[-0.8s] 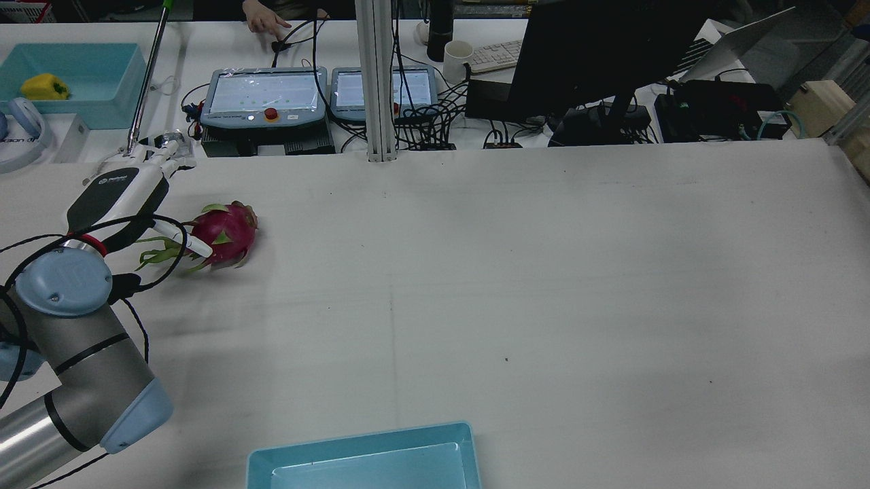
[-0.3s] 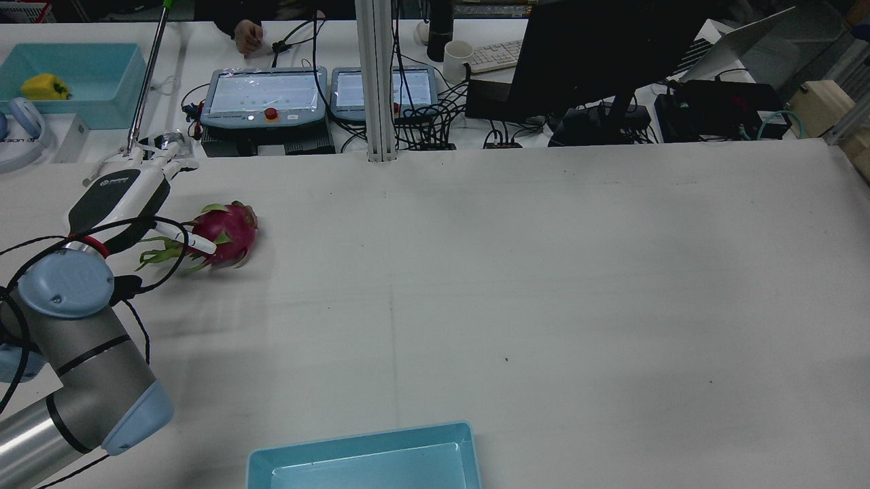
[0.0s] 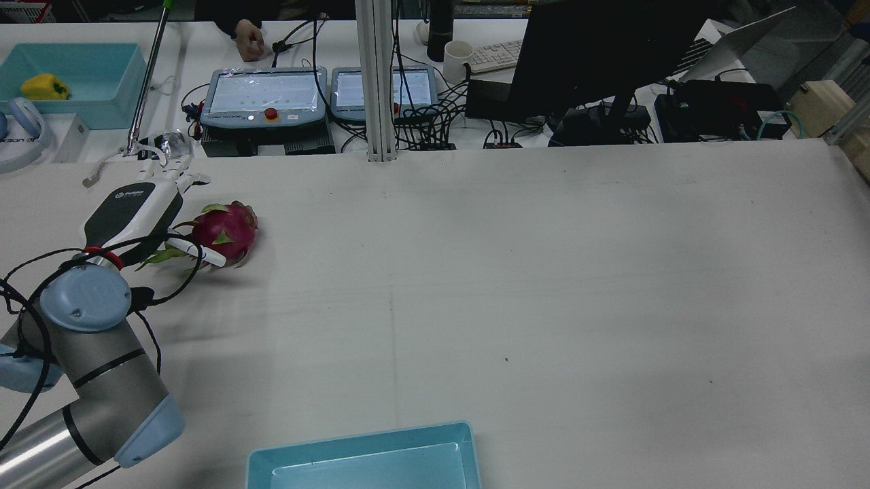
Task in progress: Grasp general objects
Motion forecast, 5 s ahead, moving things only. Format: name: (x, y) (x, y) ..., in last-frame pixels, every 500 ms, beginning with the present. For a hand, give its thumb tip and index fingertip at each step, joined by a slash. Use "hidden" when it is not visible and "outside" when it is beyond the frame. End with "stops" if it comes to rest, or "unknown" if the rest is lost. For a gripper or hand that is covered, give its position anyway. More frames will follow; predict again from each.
left hand (five-fingered robot hand): (224, 262)/(208, 179) (225, 265)/(211, 185) (227, 266)/(214, 187) (230, 266)/(216, 188) (232, 266)/(219, 188) (234, 264)/(210, 210) (233, 257)/(205, 214) (227, 242)/(208, 213) (231, 227)/(218, 209) (244, 229)/(225, 188) (247, 242)/(232, 159)

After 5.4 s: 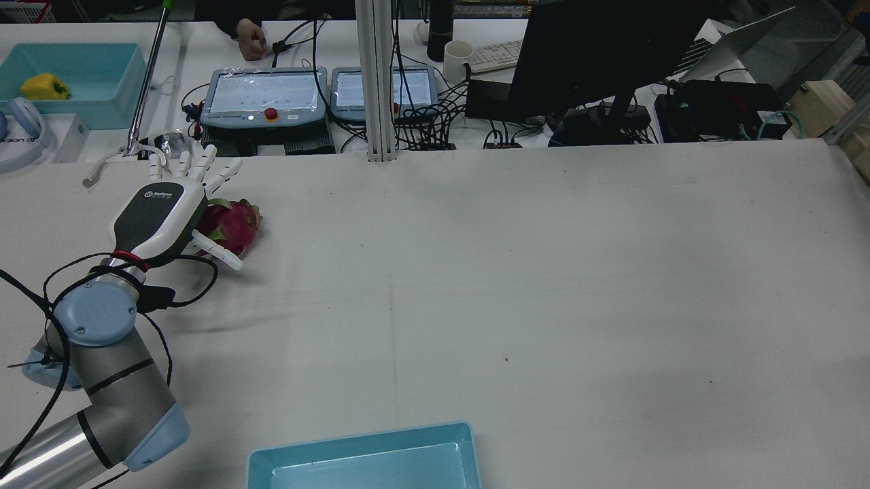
pink dragon fruit: (224, 231) (224, 231) (224, 231) (224, 231) (224, 231) (223, 235) (222, 238) (229, 233) (241, 243) (264, 299) (291, 376)
left hand (five-fingered robot hand): (241, 266)/(241, 163) (236, 267)/(235, 165) (231, 267)/(230, 167) (226, 268)/(225, 168) (236, 270)/(233, 176) (244, 269)/(231, 197) (247, 267)/(223, 211) (253, 257)/(229, 205) (259, 270)/(244, 212) (267, 324)/(270, 268) (276, 393)/(300, 346)

